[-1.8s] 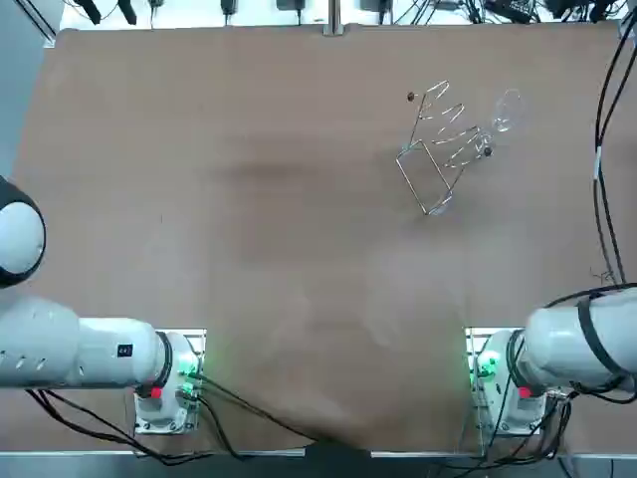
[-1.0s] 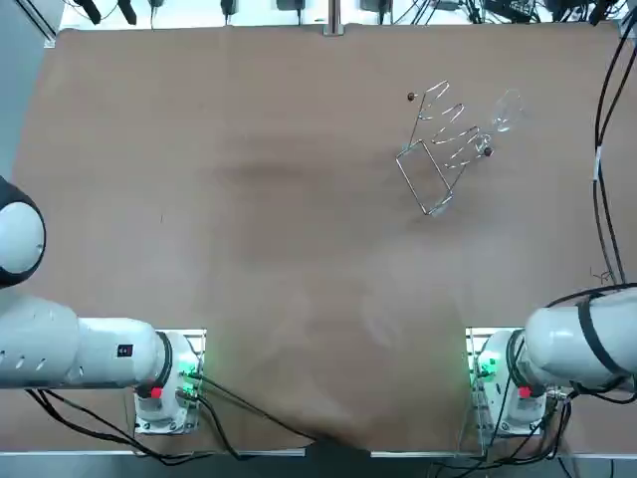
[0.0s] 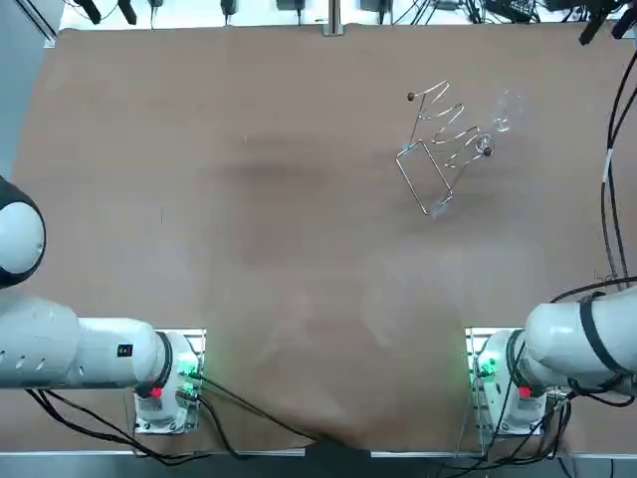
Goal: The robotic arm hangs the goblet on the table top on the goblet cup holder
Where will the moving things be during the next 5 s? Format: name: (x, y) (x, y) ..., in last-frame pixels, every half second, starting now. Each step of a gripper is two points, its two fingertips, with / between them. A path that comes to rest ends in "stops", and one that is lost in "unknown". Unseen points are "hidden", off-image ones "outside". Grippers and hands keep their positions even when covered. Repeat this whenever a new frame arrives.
right gripper: (583, 43)/(616, 37) (589, 69)/(602, 49) (580, 94)/(586, 69) (568, 116)/(567, 88) (552, 125)/(551, 98) (535, 135)/(535, 108) (521, 137)/(522, 111) (509, 137)/(510, 112) (497, 137)/(498, 113) (492, 140)/(492, 116) (488, 144)/(489, 118)

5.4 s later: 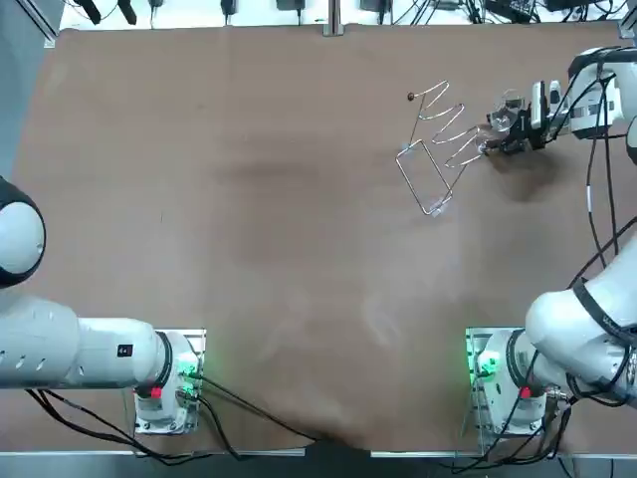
clear glass goblet: (502, 119) (502, 119) (501, 118) (501, 117) (501, 116) (501, 116) (501, 114) (504, 111) (508, 102) (515, 87) (508, 81)
right gripper: (485, 145)/(488, 118) (481, 144)/(484, 117) (479, 141)/(482, 118) (479, 139)/(481, 121) (478, 137)/(480, 123) (478, 135)/(480, 125) (479, 134)/(480, 125) (482, 131)/(483, 122) (489, 123)/(490, 114) (503, 112)/(504, 103) (513, 100)/(514, 93)

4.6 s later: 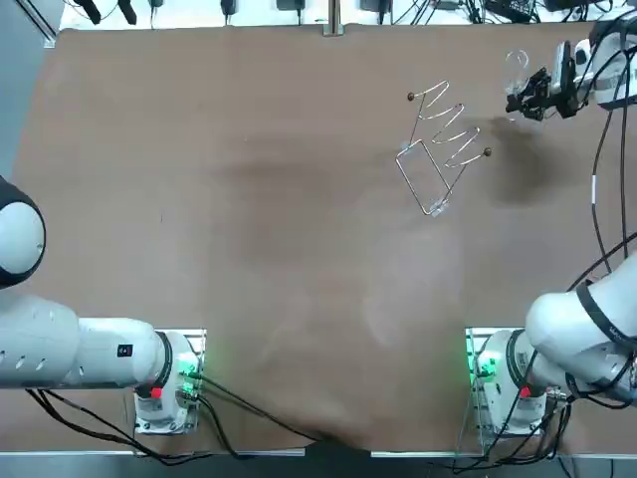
clear glass goblet: (517, 83) (506, 81) (509, 80) (512, 77) (514, 77) (515, 80) (517, 84) (523, 80) (513, 80) (504, 80) (496, 73)
right gripper: (507, 109)/(508, 100) (515, 98)/(517, 91) (519, 99)/(521, 92) (523, 97)/(525, 92) (525, 96)/(527, 97) (525, 101)/(527, 102) (522, 101)/(526, 103) (525, 94)/(530, 97) (513, 88)/(518, 91) (502, 83)/(507, 86) (495, 73)/(501, 78)

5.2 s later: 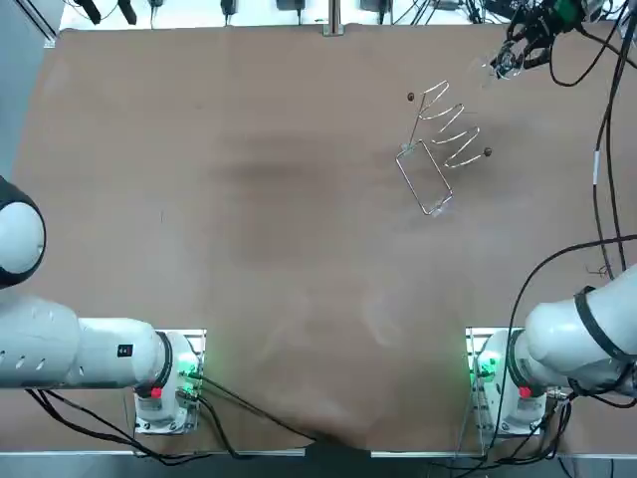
clear glass goblet: (492, 69) (481, 74) (472, 76) (463, 79) (456, 81) (452, 84) (447, 87) (445, 90) (444, 91) stops
right gripper: (492, 66)/(499, 72) (482, 69)/(489, 75) (473, 69)/(480, 75) (464, 70)/(471, 76) (456, 71)/(463, 77) (451, 74)/(458, 80) (446, 78)/(453, 83) (443, 80)/(450, 85) stops

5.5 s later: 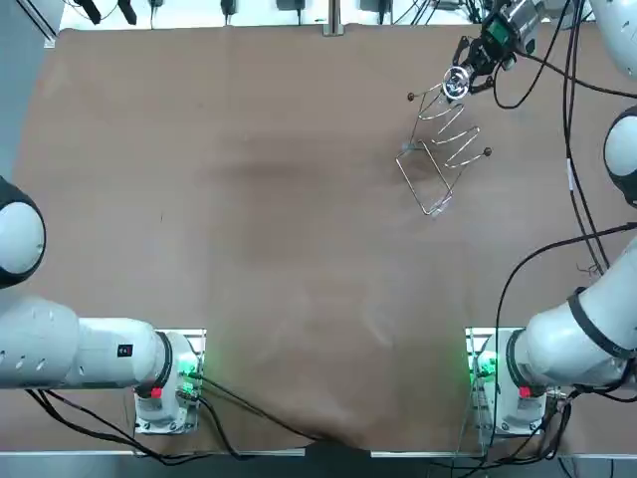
clear glass goblet: (445, 99) (441, 102) (436, 104) (434, 105) (434, 109) (431, 118) (422, 128) (426, 129) (433, 125) stops
right gripper: (444, 88)/(451, 93) (439, 91)/(446, 96) (434, 94)/(441, 99) (432, 95)/(439, 100) (431, 96)/(439, 102) (431, 94)/(442, 105) (431, 89)/(445, 109) (435, 76)/(452, 104) (449, 50)/(468, 82) (469, 20)/(490, 52) (493, 0)/(515, 18)

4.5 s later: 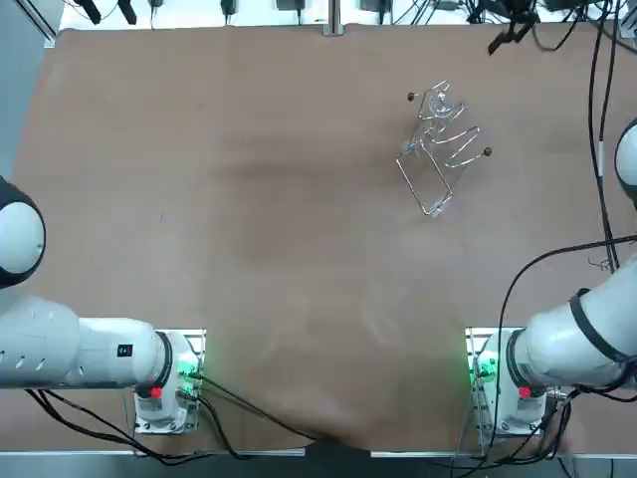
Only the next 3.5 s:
right gripper: (469, 20)/(490, 52) (493, 0)/(515, 18) outside outside (554, 12)/(591, 14) (554, 21)/(591, 23) (553, 31)/(590, 32) (553, 35)/(590, 36)

